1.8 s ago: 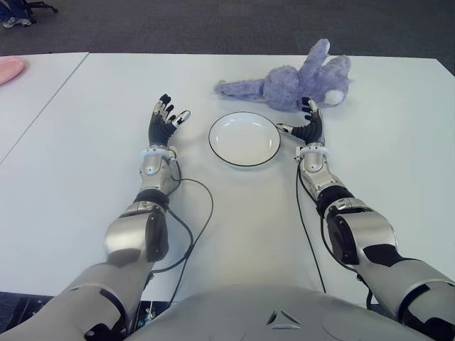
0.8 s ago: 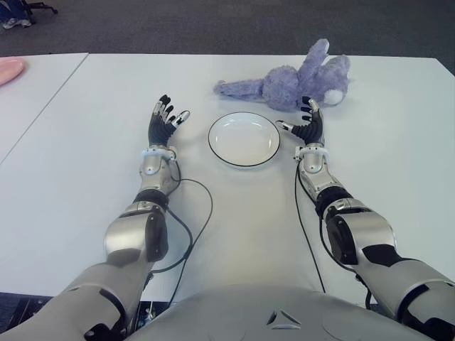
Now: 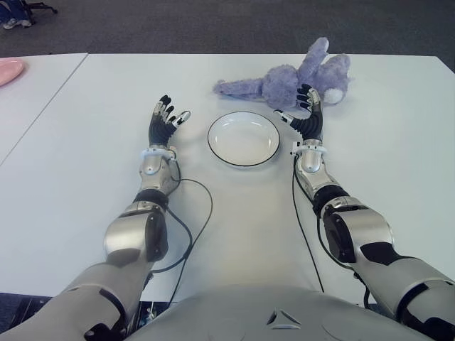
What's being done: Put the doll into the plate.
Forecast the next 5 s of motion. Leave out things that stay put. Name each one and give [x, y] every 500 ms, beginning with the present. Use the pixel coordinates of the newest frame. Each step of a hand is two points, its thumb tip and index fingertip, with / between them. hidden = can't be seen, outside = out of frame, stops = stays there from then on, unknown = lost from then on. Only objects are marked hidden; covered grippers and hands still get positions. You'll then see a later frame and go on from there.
left robot hand: [188, 112]/[166, 96] [189, 112]/[167, 96] [189, 112]/[167, 96] [189, 112]/[167, 96] [187, 110]/[166, 96] [183, 107]/[165, 96] [179, 105]/[165, 96] [177, 103]/[165, 96] stops
right robot hand: [275, 112]/[303, 86] [274, 110]/[302, 83] [280, 99]/[308, 70] [298, 78]/[328, 44] [310, 73]/[340, 35] [311, 84]/[337, 45] [313, 96]/[335, 56] [319, 106]/[336, 64] [324, 108]/[335, 69] [328, 108]/[337, 71] [330, 107]/[339, 75]

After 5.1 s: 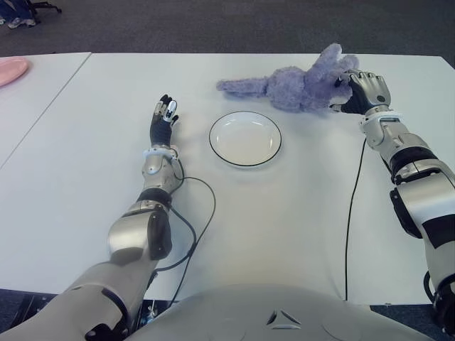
purple plush rabbit: [307, 85] [310, 87] [309, 90] [308, 93] stops
right robot hand: [330, 107]/[340, 76] [333, 99]/[341, 80] [329, 89]/[332, 72] [323, 88]/[322, 72] [315, 93]/[313, 76] [313, 91]/[310, 74] [305, 98]/[311, 60] [308, 108]/[322, 48] [313, 112]/[328, 55] [317, 114]/[332, 67] [321, 117]/[336, 77]

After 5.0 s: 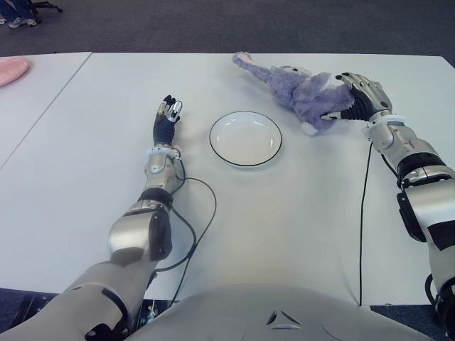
purple plush rabbit: [308, 94] [312, 96] [315, 95] [325, 92] [331, 90] [332, 91] [330, 88] [312, 81] [291, 73] [273, 70] [254, 85]
right robot hand: [321, 117]/[336, 77] [330, 118]/[343, 80] [336, 115]/[348, 83] [342, 105]/[353, 83] [342, 101]/[353, 81] [341, 101]/[352, 81] [342, 99]/[352, 78] [328, 95]/[338, 72] [311, 91]/[320, 66] [298, 91]/[306, 65] [284, 105]/[288, 79]

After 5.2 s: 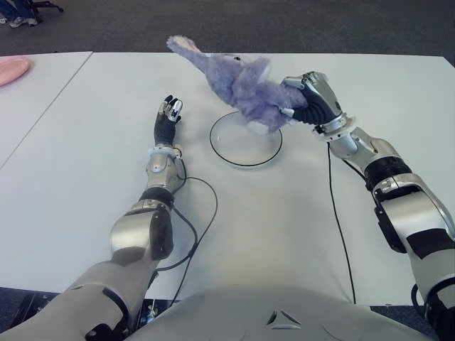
purple plush rabbit: [247, 90] [241, 109] [236, 125] [236, 125] [236, 123] [236, 121] [234, 120] [234, 118] [236, 116] stops
right robot hand: [279, 109]/[282, 83] [273, 127]/[273, 101] [268, 143]/[267, 119] [268, 145]/[267, 121] [270, 144]/[269, 119] [271, 142]/[270, 118] [268, 145]/[272, 109] [270, 141]/[273, 104] [275, 135]/[276, 102] [296, 108]/[305, 81] [314, 86]/[325, 62]

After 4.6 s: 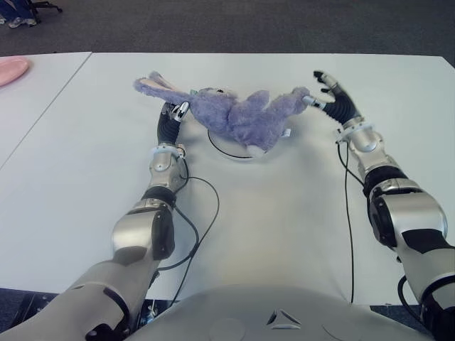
left robot hand: [187, 103]/[171, 99] [188, 103]/[171, 99] [188, 103]/[171, 99] [188, 103]/[171, 99] [188, 102]/[171, 99] [188, 102]/[171, 99] [188, 102]/[171, 99] [188, 103]/[171, 99] [190, 105]/[171, 99] [194, 109]/[171, 99] [195, 109]/[171, 99]
right robot hand: [304, 99]/[315, 73] [317, 82]/[328, 59] [328, 71]/[338, 50] [323, 85]/[336, 68] [319, 98]/[334, 86] [315, 105]/[332, 94] [312, 107]/[332, 94] [307, 113]/[334, 96] [302, 117]/[336, 98] stops

